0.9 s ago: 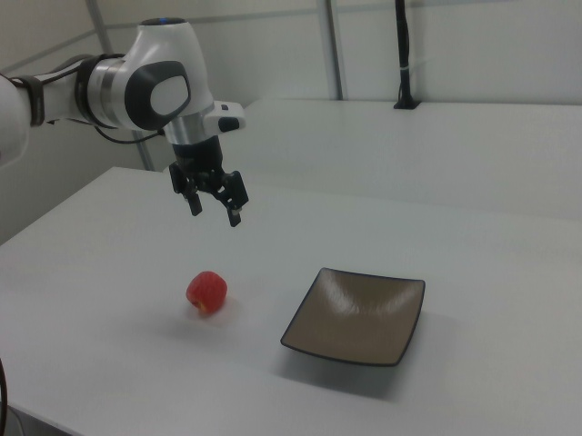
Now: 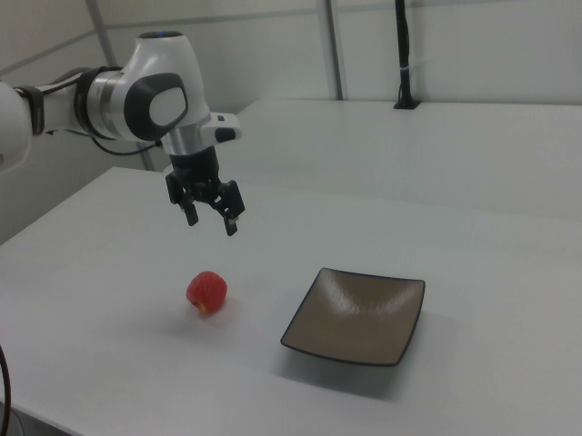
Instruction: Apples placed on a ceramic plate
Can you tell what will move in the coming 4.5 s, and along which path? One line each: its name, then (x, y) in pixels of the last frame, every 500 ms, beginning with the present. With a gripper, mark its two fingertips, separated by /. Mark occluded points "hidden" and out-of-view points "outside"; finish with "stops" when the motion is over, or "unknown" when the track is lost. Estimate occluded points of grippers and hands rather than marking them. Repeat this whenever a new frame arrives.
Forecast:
red apple: (206, 292) (206, 292) (210, 285) (214, 278) (225, 273) (266, 280) (308, 288) (332, 296) (350, 304) (353, 305)
gripper: (232, 233)/(197, 224) (219, 263)/(184, 255) (223, 284)/(188, 279) (221, 291)/(196, 289) (231, 263)/(207, 260) (280, 253)/(256, 246) (319, 284)/(293, 277) (339, 301)/(306, 292) (341, 288)/(304, 279) (299, 247)/(263, 237)

